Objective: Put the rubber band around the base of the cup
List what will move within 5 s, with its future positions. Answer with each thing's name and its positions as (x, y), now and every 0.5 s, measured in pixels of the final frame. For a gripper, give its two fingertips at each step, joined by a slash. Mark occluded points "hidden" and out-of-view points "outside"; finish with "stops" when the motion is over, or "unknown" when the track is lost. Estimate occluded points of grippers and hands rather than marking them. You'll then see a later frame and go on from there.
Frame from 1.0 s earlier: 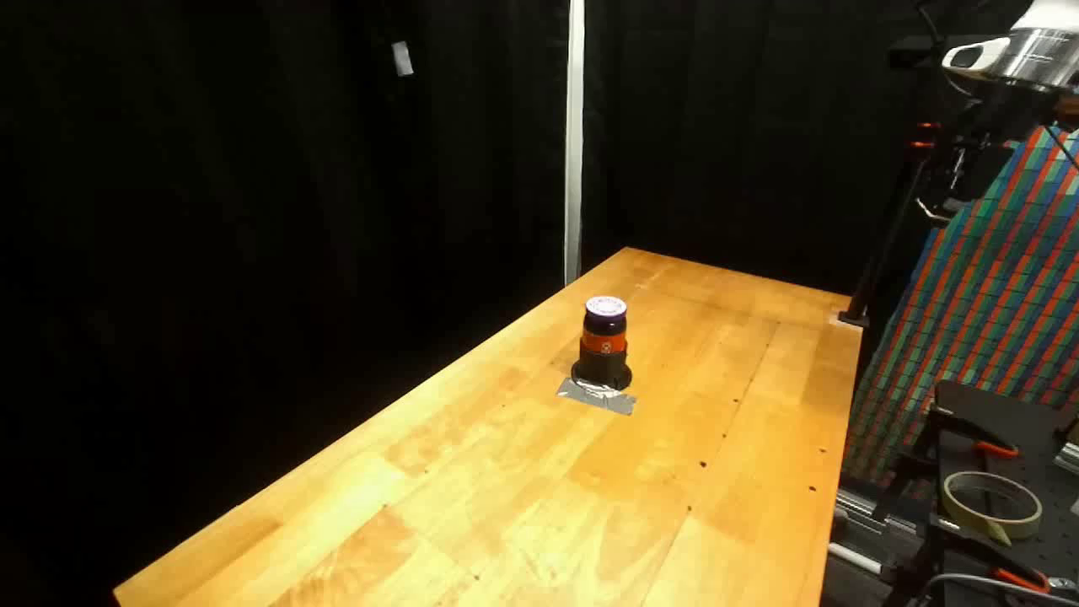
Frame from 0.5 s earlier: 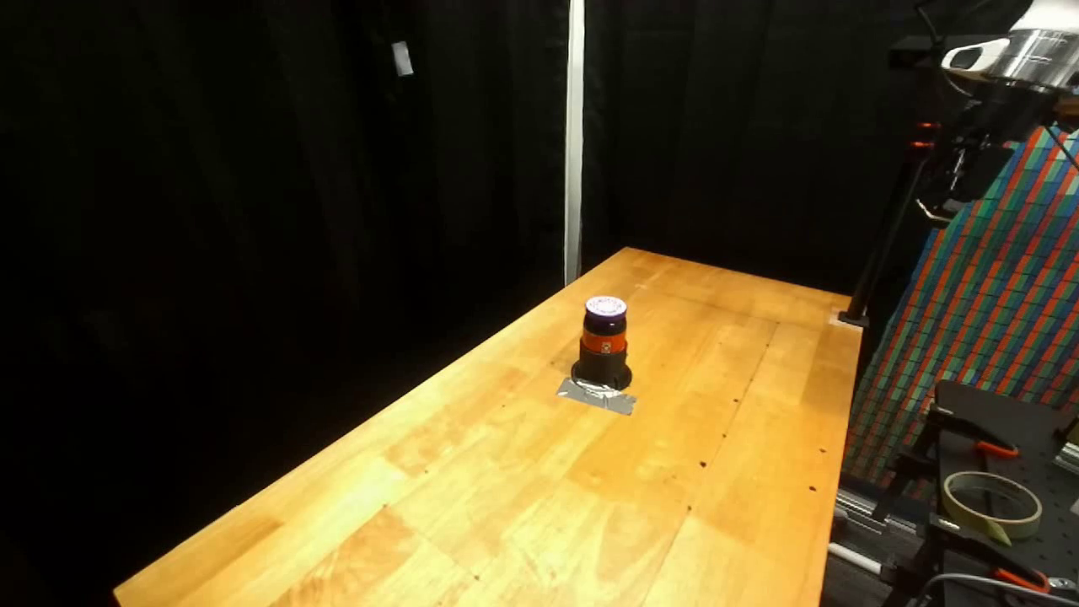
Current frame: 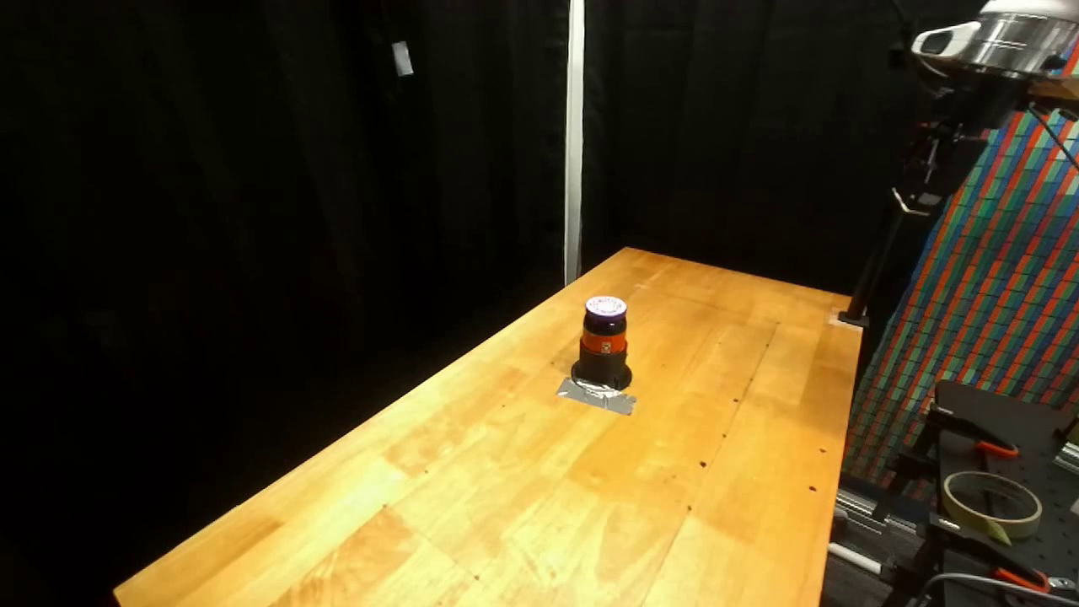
rubber band: (910, 204) (814, 228) (717, 251) (626, 274) (600, 287) (595, 296) (601, 306) (607, 316) (613, 322) stops
gripper: (895, 201)/(909, 220) (801, 223)/(806, 254) (688, 253)/(676, 281) (634, 264)/(616, 289) (611, 276)/(591, 300) (606, 288)/(586, 312) (601, 298)/(583, 323) (620, 303)/(603, 327) (648, 313)/(632, 335) (648, 323)/(640, 334) (650, 321)/(650, 322)

